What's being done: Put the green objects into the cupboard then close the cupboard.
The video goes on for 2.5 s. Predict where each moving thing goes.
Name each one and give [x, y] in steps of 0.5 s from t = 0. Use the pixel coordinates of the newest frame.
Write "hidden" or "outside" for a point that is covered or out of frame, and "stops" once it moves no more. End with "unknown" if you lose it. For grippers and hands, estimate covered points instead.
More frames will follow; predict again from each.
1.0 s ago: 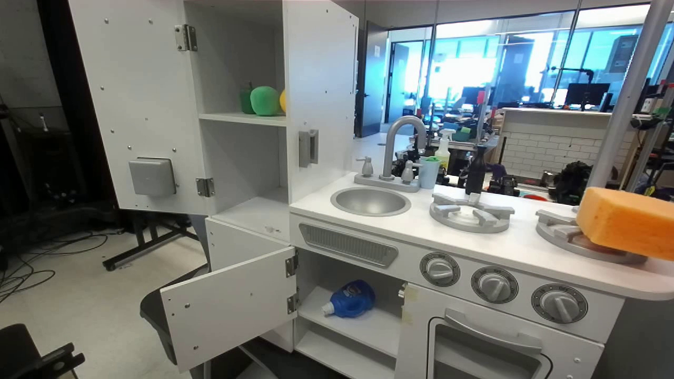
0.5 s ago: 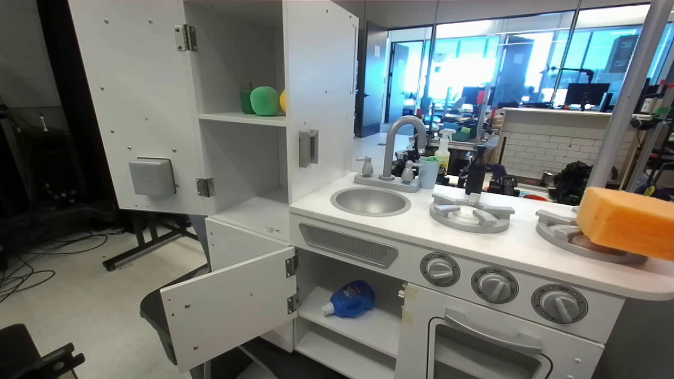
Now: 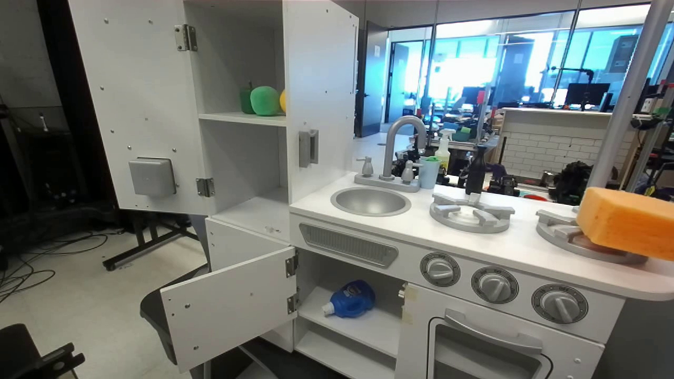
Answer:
white toy fridge door with gray handle and ice dispenser: [143, 101] [118, 109] [184, 124] [228, 114] [238, 109] [238, 109]

